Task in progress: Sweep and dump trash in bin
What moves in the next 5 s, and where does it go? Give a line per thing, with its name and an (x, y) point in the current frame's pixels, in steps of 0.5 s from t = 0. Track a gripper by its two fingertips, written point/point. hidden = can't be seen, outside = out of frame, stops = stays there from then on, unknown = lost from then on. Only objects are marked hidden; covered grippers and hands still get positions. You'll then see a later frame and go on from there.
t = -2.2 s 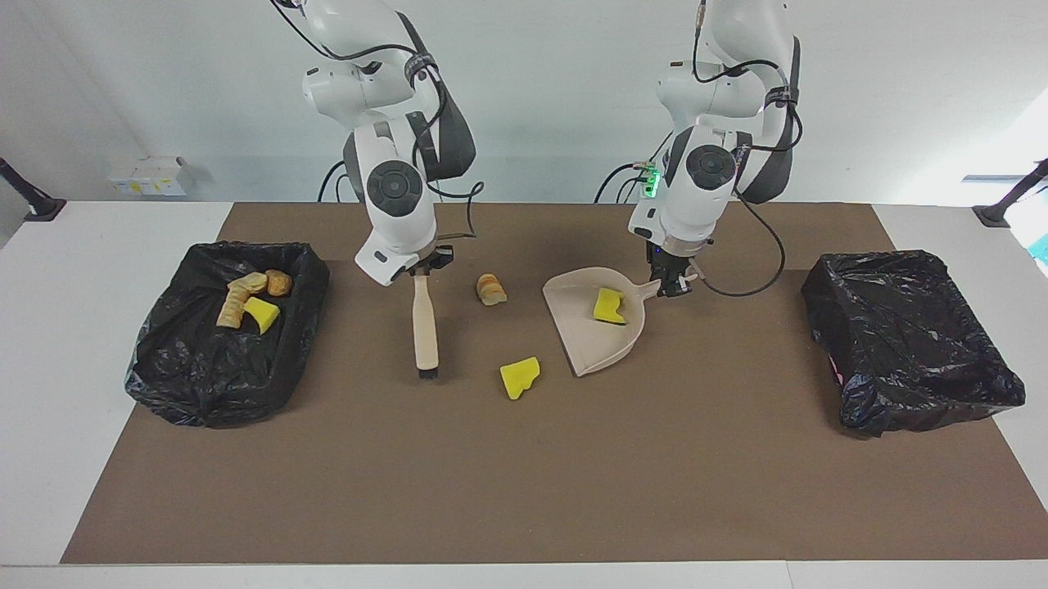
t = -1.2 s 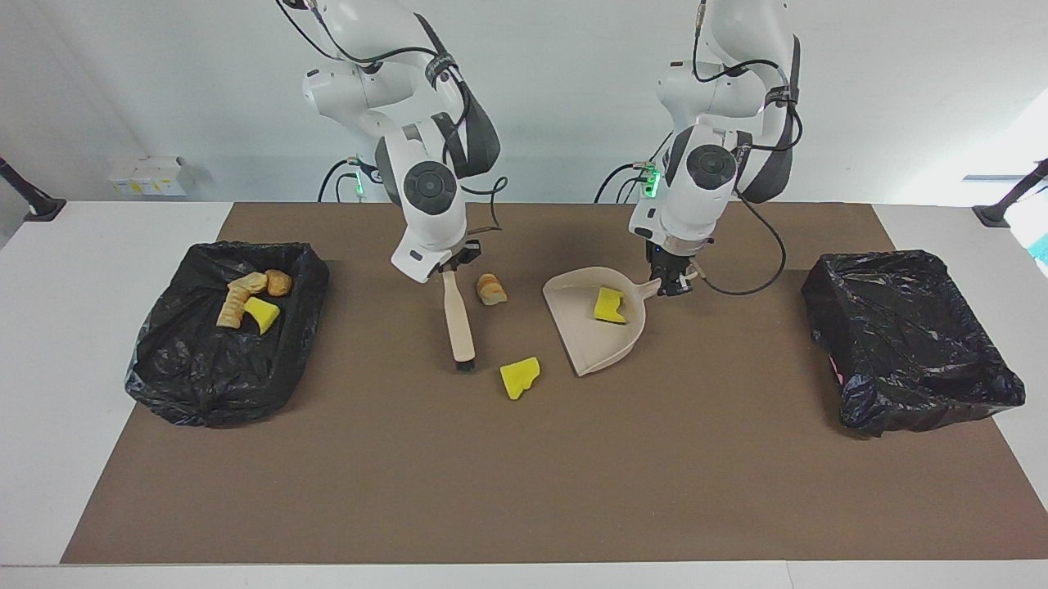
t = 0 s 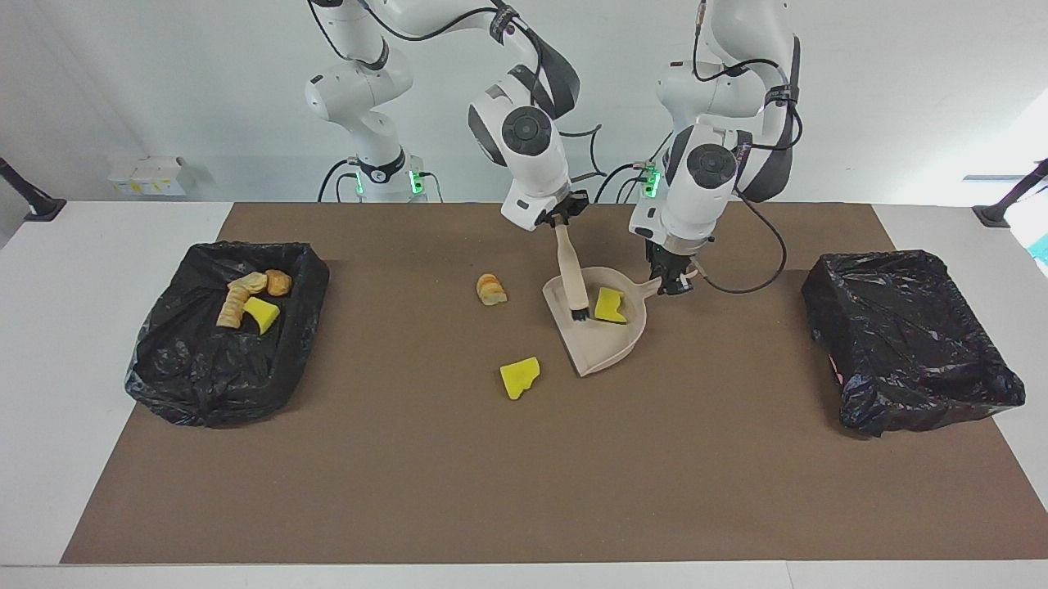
beige hand brush: (570, 267) (500, 257) (473, 257) (478, 281) (509, 300) (558, 296) (524, 315) (508, 334) (526, 343) (565, 318) (524, 306)
beige dustpan: (598, 316) (599, 319) (602, 322) (600, 319) (600, 318) (601, 319) (612, 329) (619, 337) (622, 340) (626, 341) (665, 348)
yellow sponge piece: (609, 306) (611, 308) (613, 309) (612, 308) (612, 306) (613, 306) (624, 314) (629, 320) (632, 325) (647, 334) (686, 339)
yellow sponge piece: (519, 376) (519, 376) (519, 376) (519, 376) (521, 376) (526, 375) (527, 375) (539, 368) (558, 355) (596, 318) (630, 330)
brown bread piece: (491, 290) (491, 290) (491, 290) (502, 297) (534, 311) (574, 316) (598, 330) (605, 340) (608, 344) (618, 334) (654, 344)
robot's left gripper: (655, 282)/(662, 293) (655, 281)/(663, 293) (655, 282)/(664, 292) (655, 281)/(663, 293) (655, 281)/(663, 293) (656, 281)/(663, 293) (662, 284)/(671, 294) (667, 289)/(678, 298) (666, 290)/(677, 300) (667, 290)/(678, 299) (702, 292)/(715, 301)
robot's right gripper: (554, 225)/(565, 222) (506, 212)/(517, 214) (486, 214)/(495, 219) (494, 240)/(503, 245) (509, 271)/(520, 273) (557, 259)/(568, 257) (523, 268)/(534, 267) (465, 297)/(476, 296) (503, 301)/(513, 298) (532, 283)/(542, 277) (497, 265)/(508, 261)

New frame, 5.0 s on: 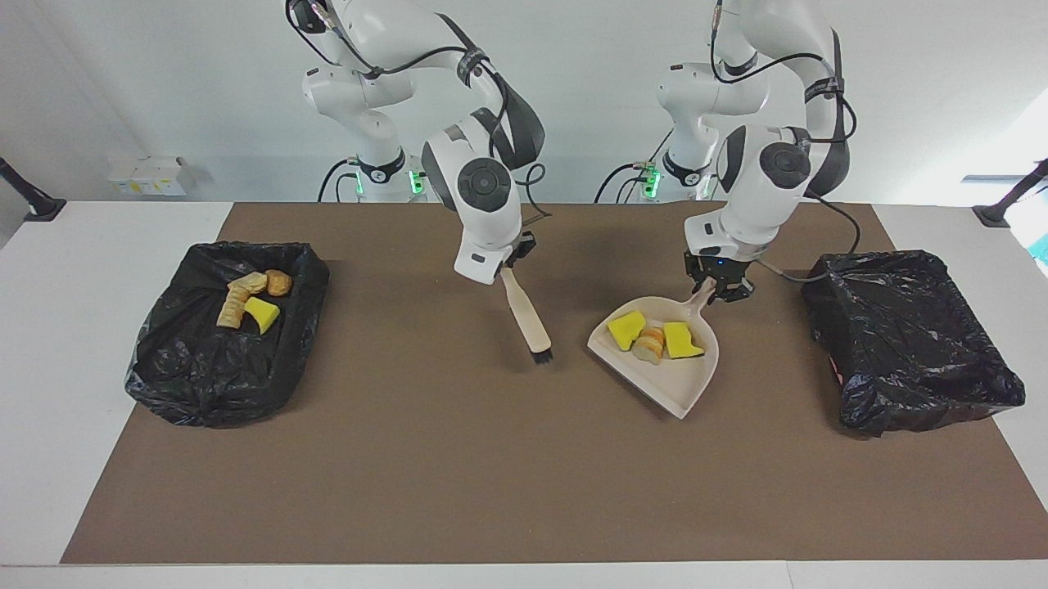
beige hand brush: (522, 309) (545, 264) (560, 248) stops
beige dustpan: (660, 349) (768, 332) (886, 318) (953, 301) (981, 301) (986, 302) (979, 301) (929, 311) (824, 332) (691, 360) (593, 378)
yellow sponge piece: (681, 340) (781, 320) (890, 305) (963, 290) (980, 296) (940, 309) (918, 320) hidden (917, 324) stops
yellow sponge piece: (626, 330) (720, 320) (826, 311) (892, 288) (910, 284) (891, 289) (896, 295) hidden (902, 294) stops
brown bread piece: (649, 345) (750, 330) (860, 318) (927, 298) (935, 303) (886, 317) (874, 315) hidden (871, 314) stops
robot's left gripper: (699, 293)/(712, 302) (784, 264)/(800, 271) (885, 245)/(903, 250) (993, 235)/(1012, 242) outside outside outside (992, 234)/(1013, 244) (837, 255)/(858, 259) (681, 284)/(699, 286) (567, 314)/(582, 315)
robot's right gripper: (497, 269)/(509, 264) (532, 223)/(543, 222) (550, 217)/(561, 217) (540, 220)/(572, 220) (489, 238)/(533, 237) (405, 264)/(455, 259) (292, 275)/(350, 269) (231, 245)/(292, 246) (214, 207)/(277, 210) (207, 193)/(267, 196) (201, 184)/(262, 187)

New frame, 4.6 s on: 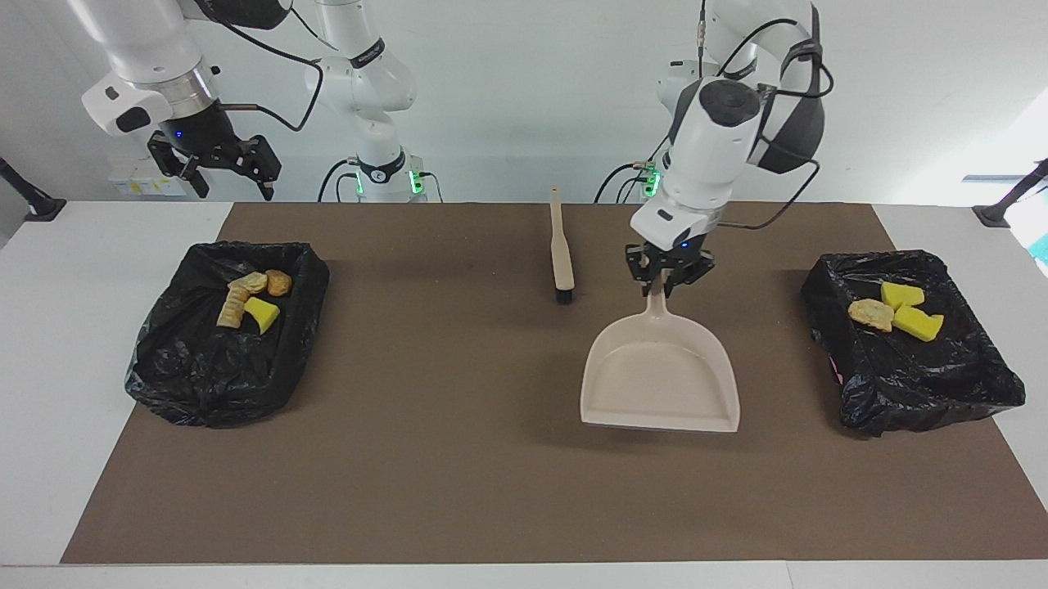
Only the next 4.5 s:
beige dustpan: (660, 366) (574, 381) (563, 389) (554, 394) stops
robot's left gripper: (649, 293)/(667, 294) (561, 315)/(577, 316) (559, 323)/(574, 324) (550, 332)/(570, 334) (594, 321)/(639, 321) (680, 298)/(726, 297) (761, 269)/(812, 269) (784, 212)/(838, 211) (798, 198)/(853, 196) (810, 197)/(865, 194)
robot's right gripper: (206, 193)/(266, 196) (201, 184)/(262, 187) (198, 183)/(259, 186) (205, 185)/(266, 187) (207, 186)/(268, 187) (232, 188)/(291, 188) stops

